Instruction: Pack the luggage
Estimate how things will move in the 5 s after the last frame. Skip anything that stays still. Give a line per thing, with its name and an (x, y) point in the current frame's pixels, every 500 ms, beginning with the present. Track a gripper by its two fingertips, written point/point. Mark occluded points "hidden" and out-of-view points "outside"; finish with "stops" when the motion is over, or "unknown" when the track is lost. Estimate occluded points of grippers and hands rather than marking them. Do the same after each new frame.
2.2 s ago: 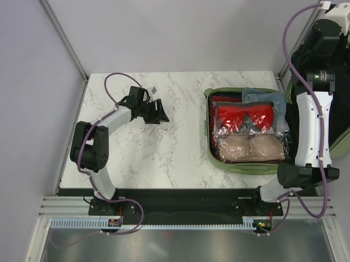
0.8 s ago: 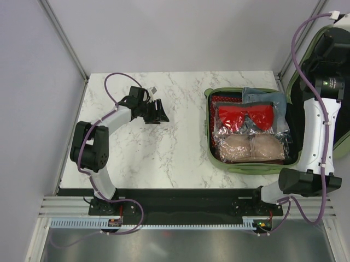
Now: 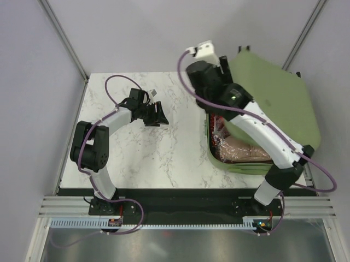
green hard-shell suitcase: (262, 116) (256, 120) (254, 123) (254, 123) (254, 123) (253, 122) (247, 122) (215, 115) (179, 108) (182, 109) (182, 109)
robot's left gripper: (160, 125)/(168, 123) (160, 125)/(168, 123) (176, 117)/(185, 117) (190, 121)/(198, 121) (196, 124)/(203, 123) (203, 126)/(207, 125) (202, 124)/(202, 124) (179, 115)/(179, 115) (143, 107)/(144, 106) (139, 106)/(145, 103) (138, 107)/(144, 104)
robot's right gripper: (212, 76)/(228, 72) (178, 75)/(202, 70) (285, 85)/(305, 94) (301, 101)/(315, 115) (303, 109)/(313, 125) (300, 109)/(309, 124) (293, 110)/(301, 124) (259, 101)/(268, 113) (222, 101)/(234, 109) (230, 114)/(243, 118) (228, 130)/(241, 129)

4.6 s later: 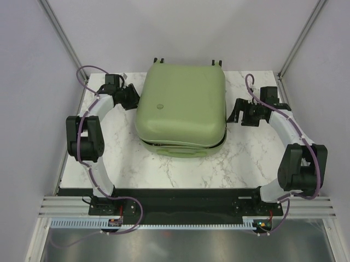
robot's left gripper: (139, 106)/(145, 103) (137, 107)/(143, 104) (134, 107)/(141, 104) (135, 107)/(142, 104) (135, 106)/(142, 102) (135, 106)/(142, 102) (135, 106)/(142, 102) (135, 106)/(142, 102) (135, 106)/(142, 102) (134, 107)/(142, 104) (131, 112)/(139, 109)
robot's right gripper: (228, 121)/(241, 123) (228, 130)/(240, 129) (230, 127)/(242, 125) (230, 129)/(241, 127) (226, 133)/(238, 129) (224, 131)/(234, 124) (225, 126)/(230, 122) (230, 120)/(242, 123) (227, 121)/(236, 131) (230, 128)/(236, 140) (233, 130)/(237, 143)

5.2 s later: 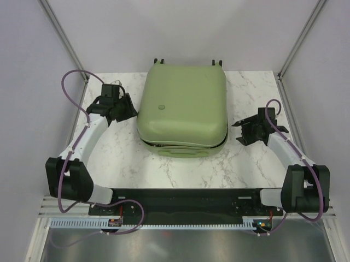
green hard-shell suitcase: (183, 110) (192, 113) (192, 113) (192, 113) (195, 114) (199, 113) (206, 109) (211, 104) stops
robot's left gripper: (130, 117)/(138, 114) (139, 134)/(148, 133) (145, 144)/(154, 144) (157, 159)/(165, 160) (159, 153)/(166, 154) (160, 150)/(168, 151) (164, 140)/(172, 142) (168, 131)/(176, 133) (174, 141)/(181, 143) (175, 141)/(182, 144) (177, 141)/(184, 143)
robot's right gripper: (233, 126)/(237, 138) (236, 120)/(238, 130) (236, 120)/(237, 122) (237, 122)/(238, 122) (240, 127)/(240, 128) (242, 135)/(243, 136) (244, 135)/(245, 136) (247, 132)/(248, 133) (247, 140)/(247, 140) (245, 142)/(245, 142) (238, 155)/(238, 155)

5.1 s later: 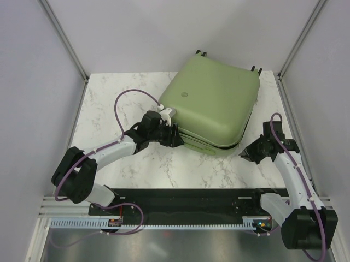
robot's left gripper: (177, 141)/(184, 143) (175, 140)/(183, 141) (173, 139)/(181, 140) (173, 137)/(181, 138) (173, 136)/(180, 137) (172, 136)/(180, 137) (172, 136)/(180, 137) (172, 136)/(180, 137) (171, 135)/(179, 136) (169, 134)/(177, 134) (169, 133)/(176, 133)
robot's right gripper: (240, 155)/(240, 155) (235, 138)/(243, 142) (228, 143)/(236, 143) (226, 143)/(230, 143) (227, 142)/(229, 143) (227, 145)/(227, 145) (224, 145)/(224, 145) (214, 152)/(214, 152) (223, 139)/(229, 139) (222, 148)/(229, 148) (221, 146)/(228, 145)

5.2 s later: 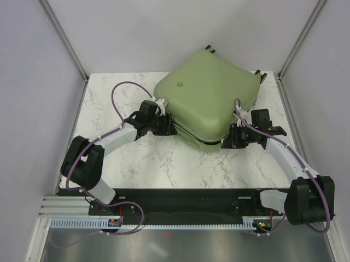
green hard-shell suitcase: (207, 100) (206, 100) (205, 100) (203, 99) (201, 98) (203, 100) (205, 101) (207, 103) (209, 105) (211, 107) (213, 109)
robot's left gripper: (169, 132)/(176, 133) (169, 132)/(177, 132) (168, 132)/(176, 132) (163, 132)/(171, 131) (164, 130)/(167, 130) (165, 129)/(166, 128) (165, 128)/(167, 128) (163, 126)/(165, 125) (161, 122)/(163, 121) (160, 120)/(161, 120) (158, 119)/(160, 118)
robot's right gripper: (222, 146)/(224, 146) (220, 147)/(220, 147) (212, 149)/(212, 149) (199, 147)/(199, 147) (194, 147)/(194, 147) (193, 149)/(193, 149) (193, 149)/(193, 149) (186, 151)/(186, 151) (173, 150)/(173, 150) (168, 149)/(168, 149) (164, 148)/(164, 148)

